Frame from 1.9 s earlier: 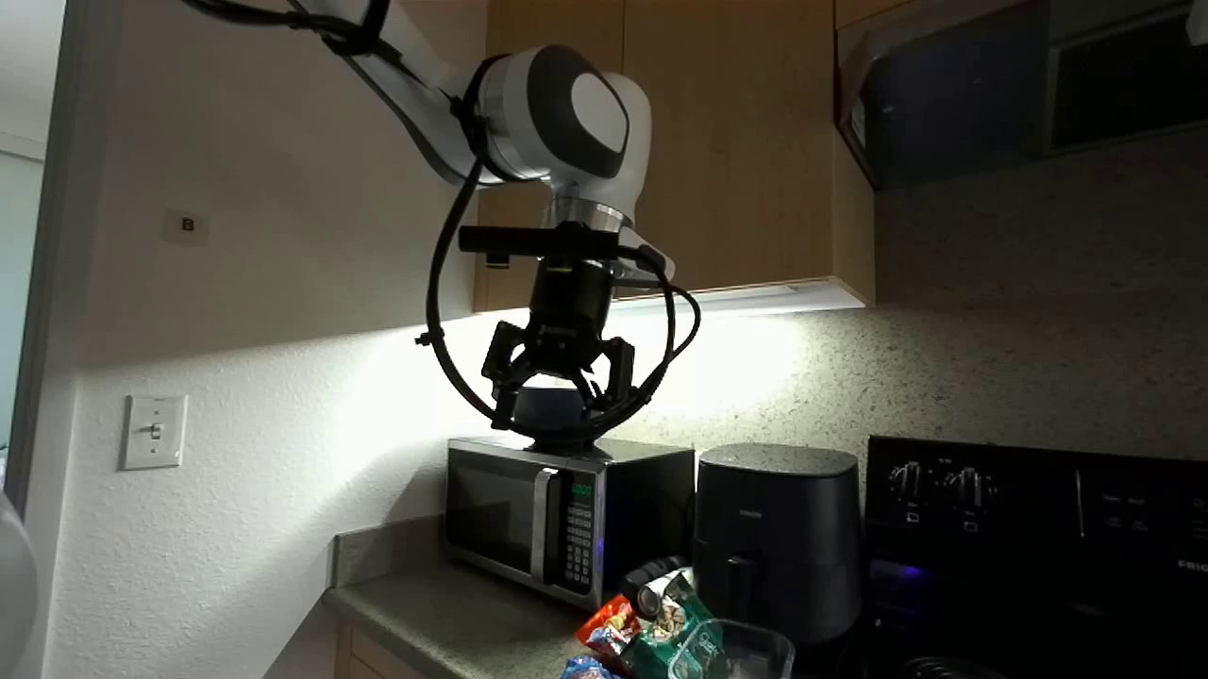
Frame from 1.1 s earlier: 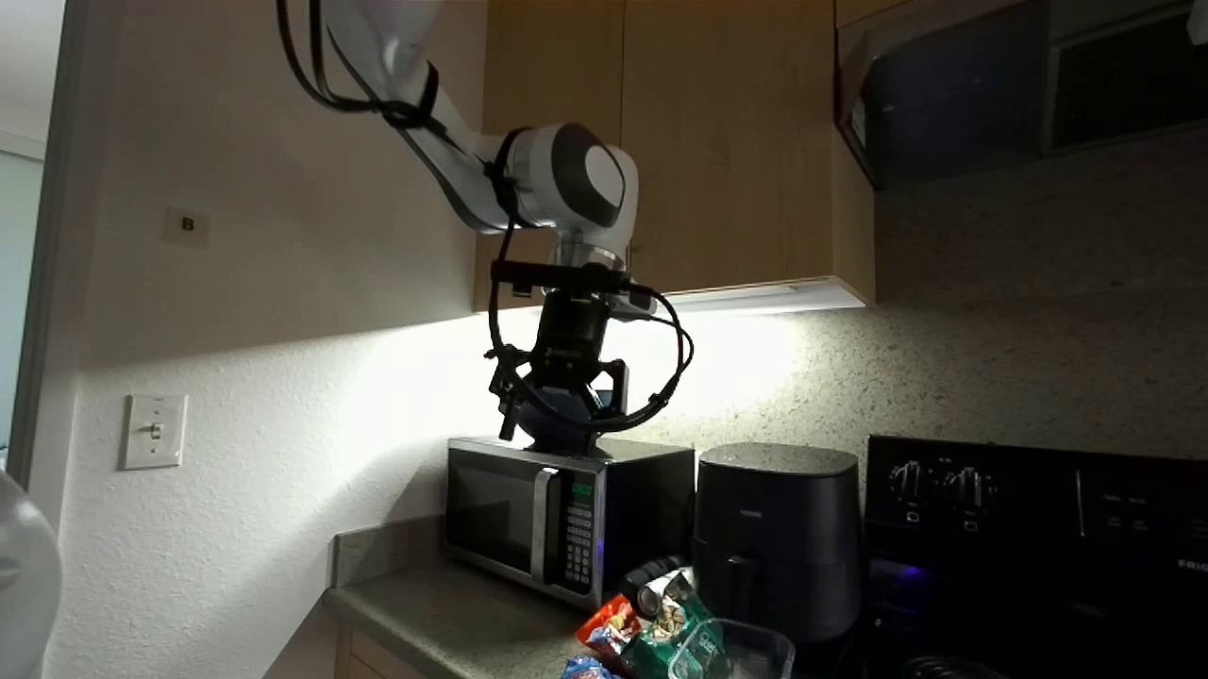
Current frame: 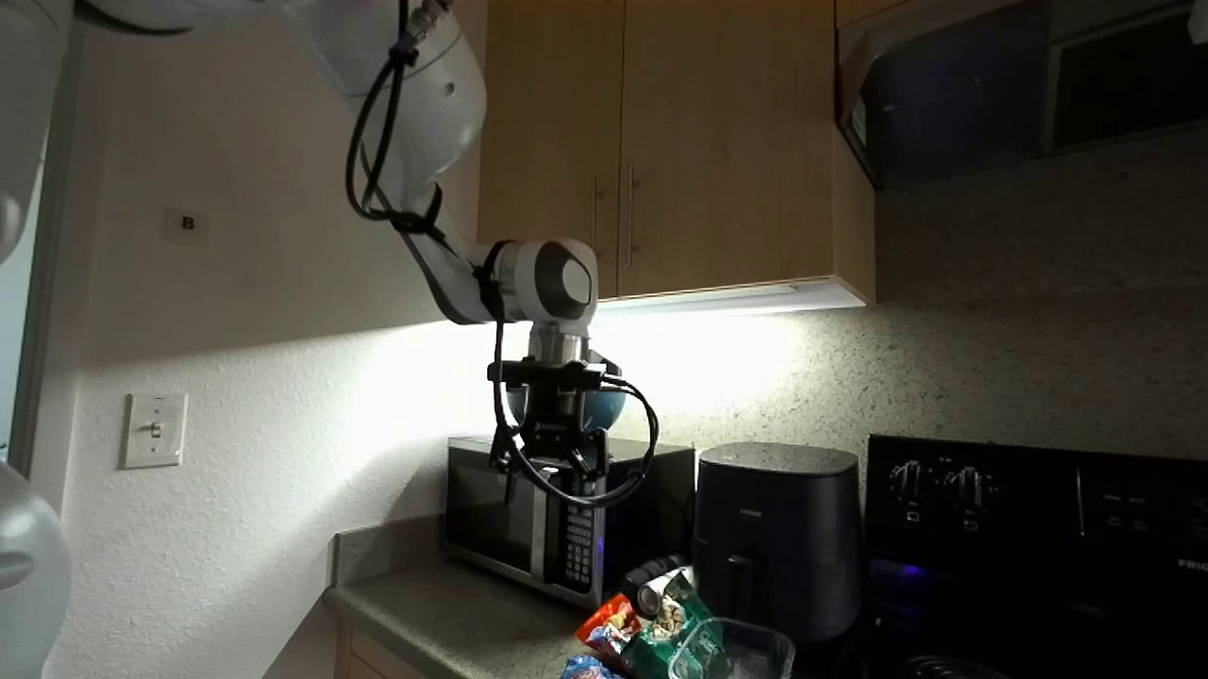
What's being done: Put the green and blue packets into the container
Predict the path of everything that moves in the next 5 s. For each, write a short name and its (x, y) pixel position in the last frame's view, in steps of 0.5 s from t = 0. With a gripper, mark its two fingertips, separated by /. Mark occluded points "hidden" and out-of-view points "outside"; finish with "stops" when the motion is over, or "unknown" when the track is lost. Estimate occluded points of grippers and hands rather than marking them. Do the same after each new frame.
green snack packet: (670, 632) (670, 632) (670, 632) (670, 632) (670, 632) (670, 632) (671, 633) (672, 635) (668, 633) (658, 627) (647, 621)
gripper: (579, 513)/(513, 507) (591, 544)/(527, 540) (593, 569)/(531, 565) (631, 628)/(570, 623) (648, 643)/(598, 639) (640, 645)/(619, 643) (643, 642)/(618, 640) (658, 656)/(609, 652) (653, 658)/(632, 658) (649, 648)/(640, 647) (628, 598)/(619, 597)

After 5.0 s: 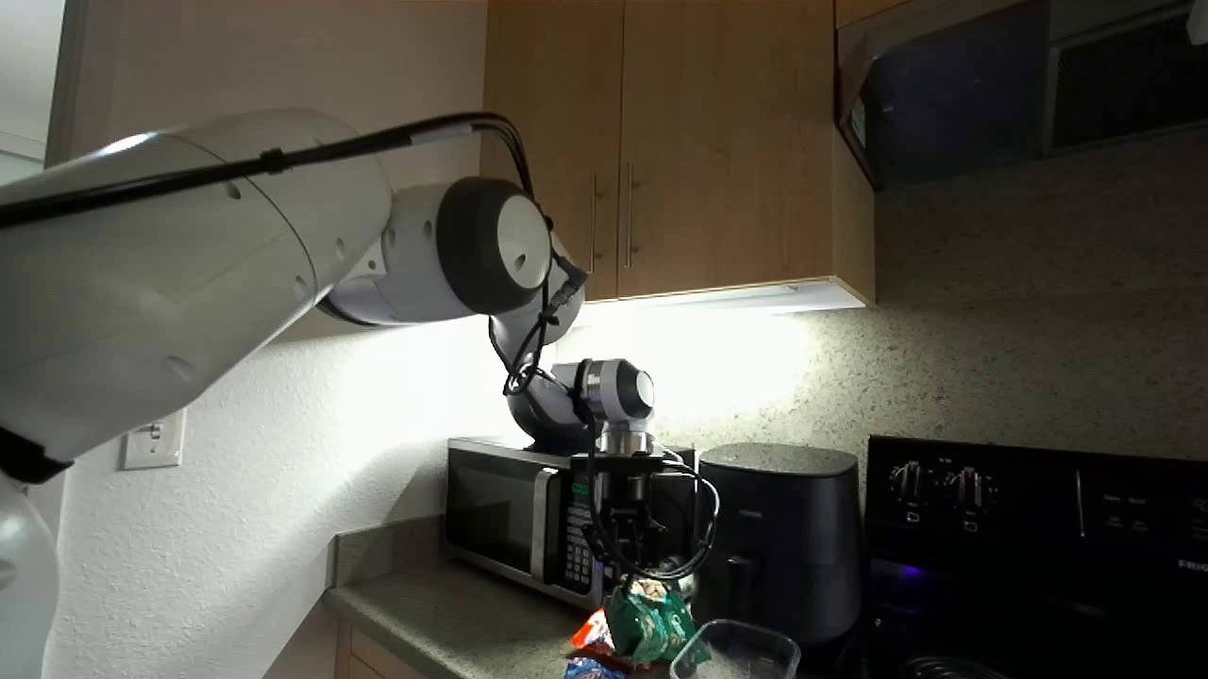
green snack packet: (647, 621) (659, 600) (670, 579) (678, 555) (664, 562) (689, 584) (866, 630) (843, 595) (805, 607) (774, 634) (760, 638)
gripper: (628, 598)/(619, 597) (626, 572)/(617, 572) (652, 566)/(643, 565) (641, 543)/(634, 541) (623, 543)/(616, 541) (620, 565)/(613, 563) (819, 624)/(809, 618) (801, 591)/(792, 587) (722, 602)/(713, 599) (722, 647)/(703, 642) (748, 637)/(701, 626)

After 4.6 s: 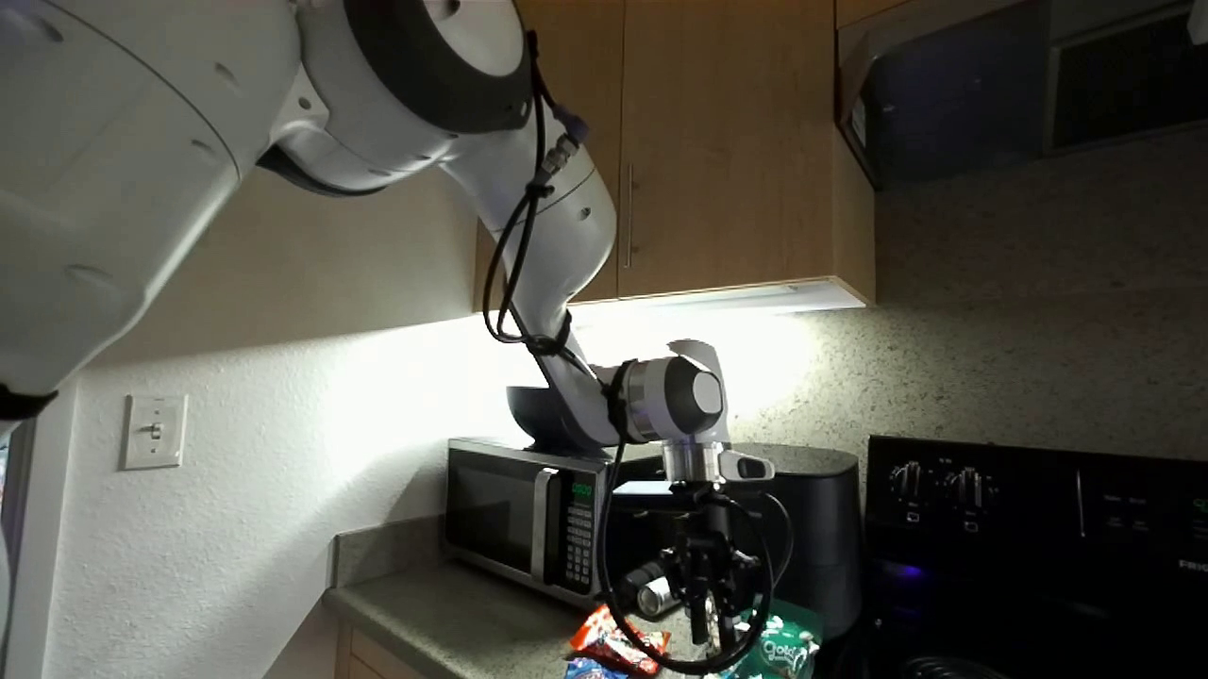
blue snack packet: (595, 671) (595, 671) (595, 671) (595, 671) (595, 671) (595, 671) (595, 671) (595, 671) (599, 673) (608, 673) (638, 671)
gripper: (729, 650)/(704, 643) (748, 627)/(696, 617) (683, 582)/(626, 577) (670, 589)/(613, 585) (630, 605)/(574, 610) (627, 636)/(565, 643) (638, 676)/(589, 677) (645, 671)/(581, 674) outside outside (646, 666)/(640, 667)

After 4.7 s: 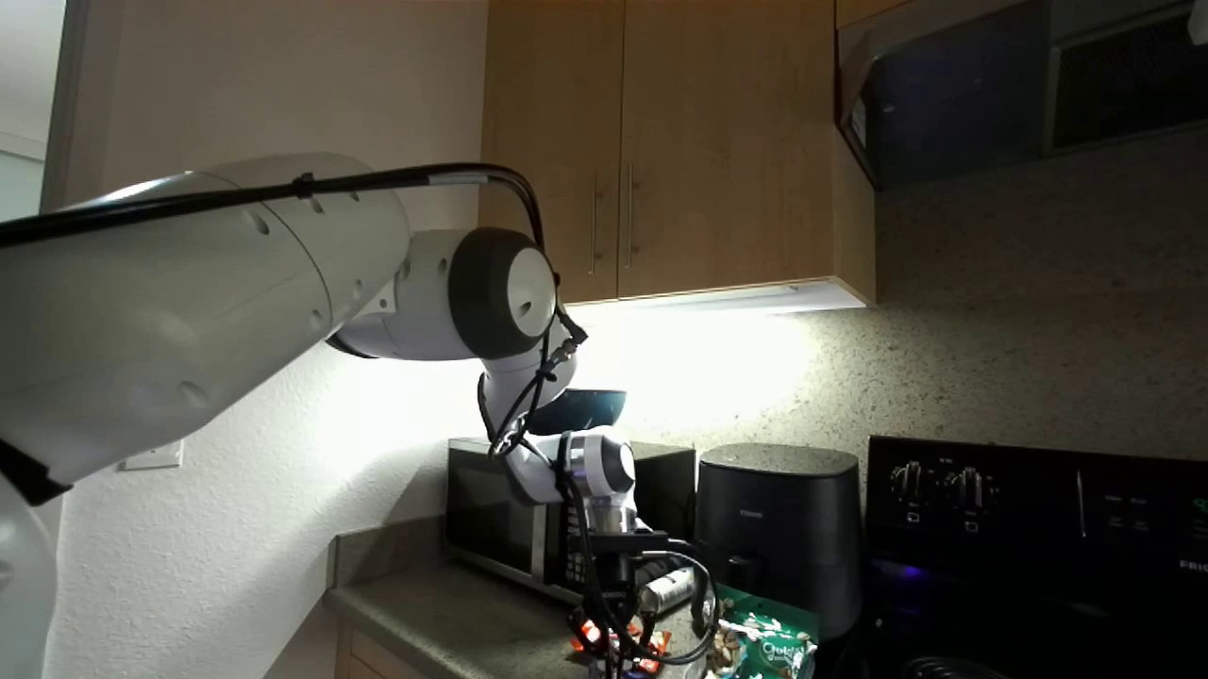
green snack packet: (759, 638) (760, 638) (762, 638) (739, 645) (688, 649) (646, 649) stops
blue snack packet: (611, 673) (651, 670) (691, 666) (744, 667) (763, 671) (757, 673) hidden (770, 675) stops
clear plastic container: (744, 660) (745, 661) (747, 662) (738, 666) hidden hidden hidden (704, 671) stops
gripper: outside (661, 661)/(656, 661) (695, 660)/(689, 659) outside outside outside outside/(684, 667) (679, 618)/(623, 603) (687, 628)/(629, 617) stops

